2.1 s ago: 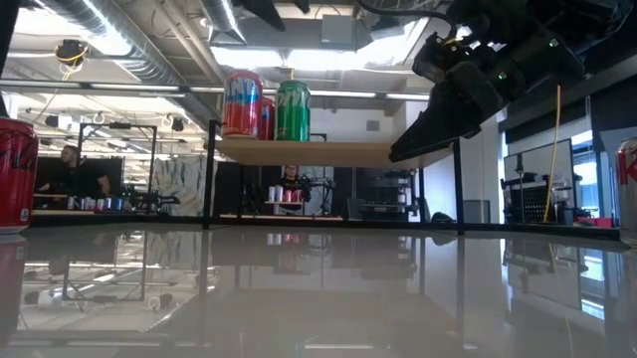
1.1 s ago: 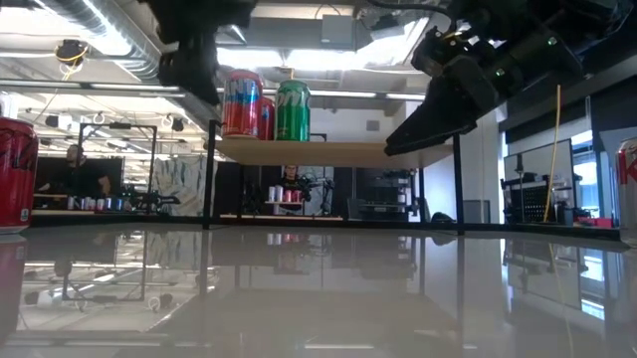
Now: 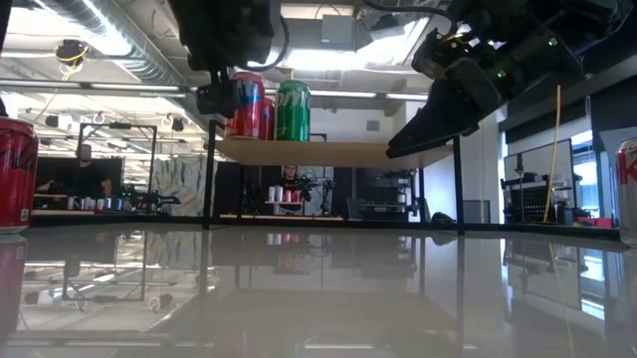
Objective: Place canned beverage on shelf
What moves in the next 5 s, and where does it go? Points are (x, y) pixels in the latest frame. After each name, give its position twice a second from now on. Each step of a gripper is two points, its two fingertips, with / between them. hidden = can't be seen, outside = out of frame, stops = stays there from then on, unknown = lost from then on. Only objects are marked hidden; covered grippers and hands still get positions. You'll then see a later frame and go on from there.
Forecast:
robot's left gripper: (227, 83)/(231, 115) (225, 91)/(229, 122) (235, 84)/(240, 116) (238, 90)/(243, 121) (239, 77)/(245, 107) (218, 66)/(217, 62) (270, 94)/(267, 78) (271, 113)/(270, 100) (273, 109)/(273, 94) stops
robot's right gripper: (389, 137)/(389, 148) (389, 137)/(389, 148) (389, 137)/(389, 148) (389, 138)/(389, 148) (389, 138)/(389, 148) (389, 134)/(387, 147) (402, 119)/(396, 135) (512, 84)/(507, 105) (621, 100)/(627, 104) outside outside

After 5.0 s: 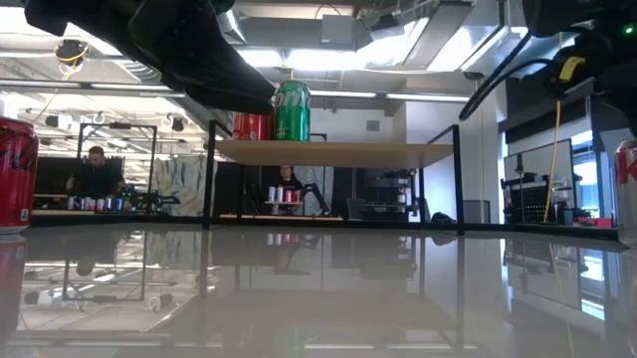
silver Diet Coke can: (632, 192) (631, 192) (589, 179) (521, 170) (476, 185) (450, 183) (450, 183) (450, 183) (450, 183) (434, 150) (393, 68)
robot's right gripper: outside outside (603, 136)/(581, 147) (535, 129)/(502, 134) (493, 147)/(447, 148) (488, 119)/(438, 126) (462, 75)/(447, 96) (444, 97)/(434, 114) (458, 134)/(444, 143) (455, 135)/(441, 143) (399, 31)/(398, 47)

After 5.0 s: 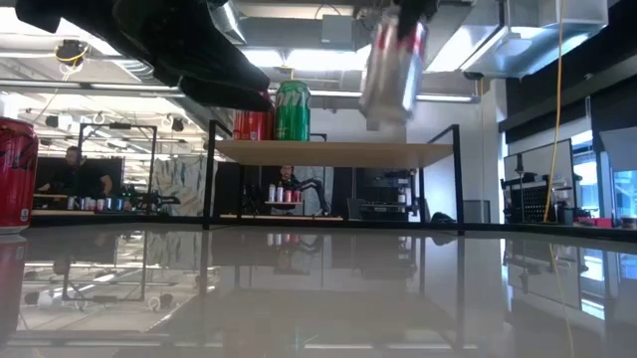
silver Diet Coke can: (393, 68) (376, 81) (358, 94) (340, 107) (337, 115) (340, 117) stops
robot's left gripper: (271, 107)/(269, 86) (272, 108)/(269, 94) (281, 122)/(281, 114) stops
robot's right gripper: (399, 31)/(398, 47) (379, 34)/(386, 44) (354, 78)/(361, 83) (345, 85)/(351, 90) (342, 95)/(347, 100) (339, 98)/(344, 102) (335, 96)/(341, 99) (344, 69)/(349, 75) (373, 87)/(376, 93) (376, 113)/(379, 114) (362, 122)/(366, 122)

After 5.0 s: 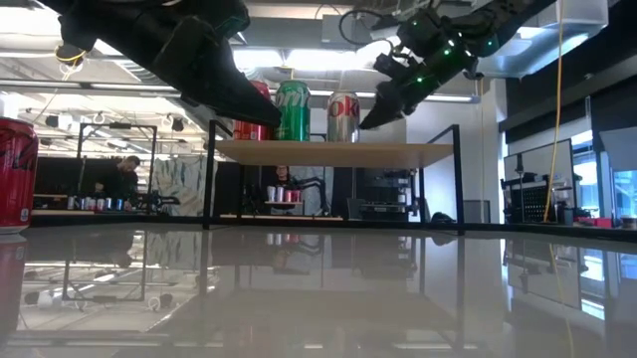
silver Diet Coke can: (343, 118) (334, 118) (328, 119) stops
robot's left gripper: (281, 124)/(280, 118) (281, 124)/(280, 118) (281, 124)/(280, 118) (281, 124)/(280, 118) (281, 124)/(280, 118) (282, 123)/(280, 117) (282, 123)/(280, 117) (292, 103)/(295, 88) (290, 86)/(281, 59) (255, 24)/outside outside
robot's right gripper: (362, 122)/(366, 122) (349, 121)/(354, 121) (343, 117)/(348, 117) (341, 115)/(345, 117) (319, 89)/(324, 89) (310, 107)/(315, 107) (304, 105)/(309, 104) (324, 93)/(327, 94) (402, 60)/(393, 69) outside outside

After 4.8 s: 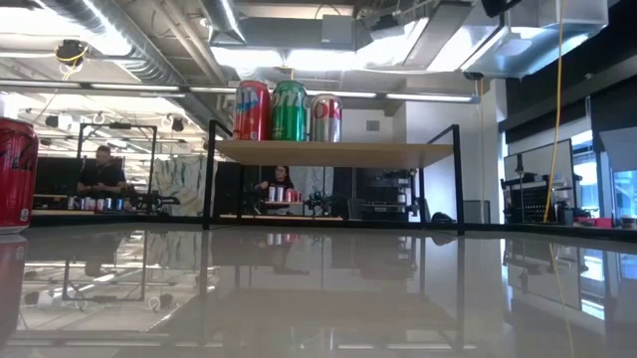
robot's left gripper: outside outside outside outside outside outside outside outside outside (257, 30)/(255, 11) (318, 41)/(318, 34)
robot's right gripper: outside outside outside outside outside outside outside outside outside (427, 43)/(419, 54) (399, 77)/(397, 83)

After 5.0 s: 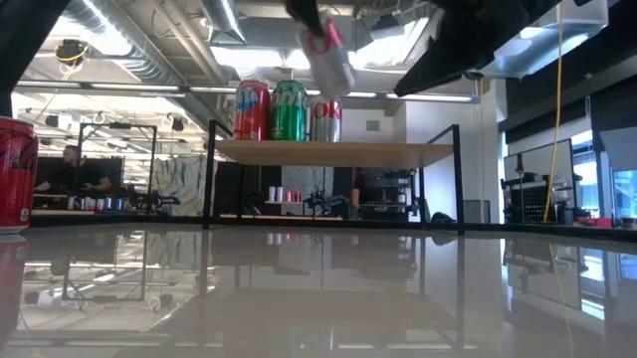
silver Diet Coke can: (326, 57) (303, 87) (299, 158) (305, 179) (303, 181) (301, 183) stops
robot's left gripper: (318, 41)/(318, 34) (300, 55)/(291, 34) (296, 148)/(283, 134) (309, 158)/(296, 145) (310, 152)/(296, 138) (290, 89)/(276, 69) (241, 88)/(226, 70) (237, 118)/(219, 102) stops
robot's right gripper: (399, 77)/(397, 83) (415, 98)/(413, 102) (421, 116)/(418, 121) (420, 117)/(416, 120) (420, 117)/(416, 120) (413, 104)/(409, 113) (342, 62)/(345, 84) (287, 91)/(303, 110) (281, 126)/(299, 138) (282, 129)/(296, 139) (285, 131)/(298, 137)

